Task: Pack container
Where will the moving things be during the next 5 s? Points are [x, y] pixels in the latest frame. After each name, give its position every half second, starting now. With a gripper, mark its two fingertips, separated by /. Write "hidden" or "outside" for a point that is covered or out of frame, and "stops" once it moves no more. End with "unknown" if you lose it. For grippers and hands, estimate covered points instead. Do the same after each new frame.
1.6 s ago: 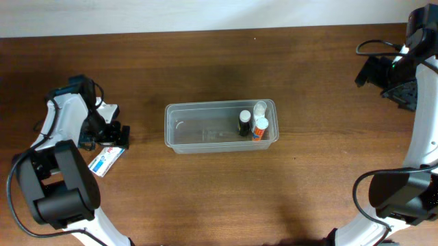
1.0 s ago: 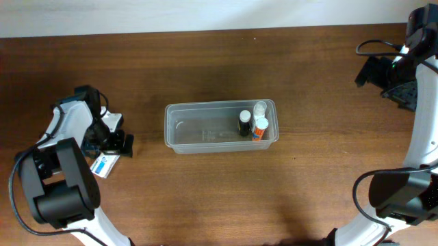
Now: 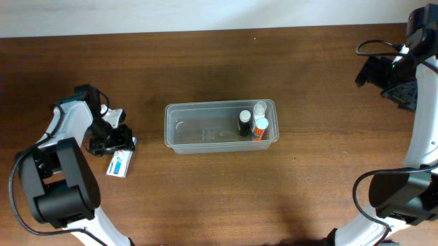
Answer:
white Panadol box: [122, 156] [123, 156] [124, 155] [124, 155] [124, 155] [124, 155] [125, 155] [129, 156] [129, 153] [129, 136] [145, 120]
robot's left gripper: [117, 154]/[134, 151] [135, 118]/[153, 117] [125, 129]/[143, 129] [125, 141]/[142, 143] [126, 154]/[144, 157] [114, 148]/[140, 154] [111, 160]/[137, 165] [123, 157]/[140, 160] [126, 156]/[139, 157] [127, 154]/[138, 154] [132, 113]/[144, 115]

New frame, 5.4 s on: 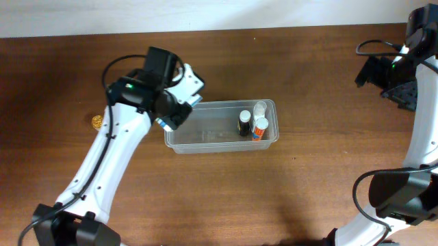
white Panadol box: [179, 113] [195, 115] [199, 120] [200, 120] [204, 122] [211, 126] [209, 131] [210, 133] [211, 134] stops
robot's left gripper: [173, 105]/[182, 113] [191, 108]/[198, 118] [197, 113]/[202, 123] [199, 112]/[203, 122] [202, 114]/[204, 126] [212, 120]/[212, 131] [210, 125]/[210, 135] [211, 129]/[210, 139] [211, 131]/[210, 145] [212, 128]/[210, 146] [214, 113]/[214, 132]

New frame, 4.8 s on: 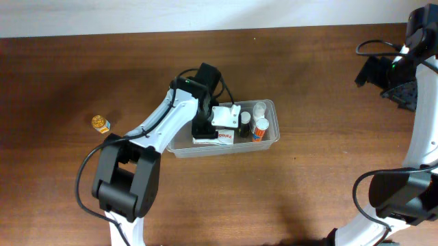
small jar with gold lid: [101, 124] [101, 124] [101, 124] [101, 124] [101, 124] [102, 124] [103, 126] [102, 127] [102, 119] [153, 110] [172, 110]
robot's left gripper: [214, 121]/[213, 139] [199, 90]/[212, 121] [104, 100]/[140, 104] [84, 118]/[115, 106] [89, 123]/[118, 111] [101, 131]/[116, 125] [103, 135]/[116, 131] [99, 132]/[113, 128] [100, 125]/[115, 121] [151, 111]/[165, 111] [165, 113]/[179, 115]

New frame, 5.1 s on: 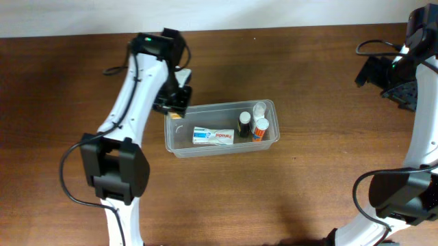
small jar with gold lid: [174, 111] [191, 113] [191, 124] [192, 127] [192, 126] [191, 125] [190, 126] stops
robot's left gripper: [171, 114]/[184, 116] [186, 115]/[199, 118] [186, 130]/[199, 131] [186, 130]/[199, 129] [186, 128]/[199, 127] [184, 127]/[197, 126] [183, 128]/[197, 126] [181, 128]/[198, 126] [181, 128]/[199, 126] [171, 105]/[205, 105] [143, 117]/[186, 120]

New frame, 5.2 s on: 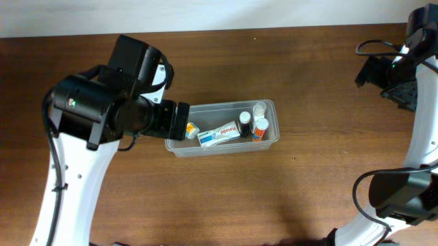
robot's left gripper: [142, 116]/[184, 123] [127, 78]/[171, 86] [94, 92]/[138, 93] [99, 136]/[138, 136] [105, 152]/[142, 152] [106, 156]/[144, 157] stops
robot's right gripper: [359, 85]/[394, 104] [359, 85]/[394, 104] [359, 85]/[394, 104] [359, 85]/[394, 104] [359, 85]/[394, 104] [359, 85]/[394, 104] [359, 85]/[394, 104] [359, 85]/[394, 104] [350, 79]/[387, 96] [317, 62]/[360, 61] [307, 130]/[346, 122]

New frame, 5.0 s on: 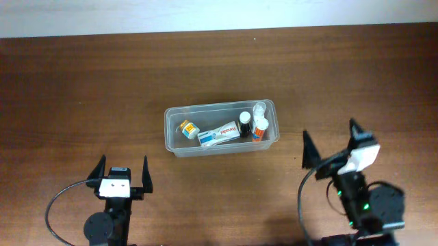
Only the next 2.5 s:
robot's right gripper: [307, 130]/[346, 122] [302, 150]/[337, 142] [303, 151]/[338, 147] stops

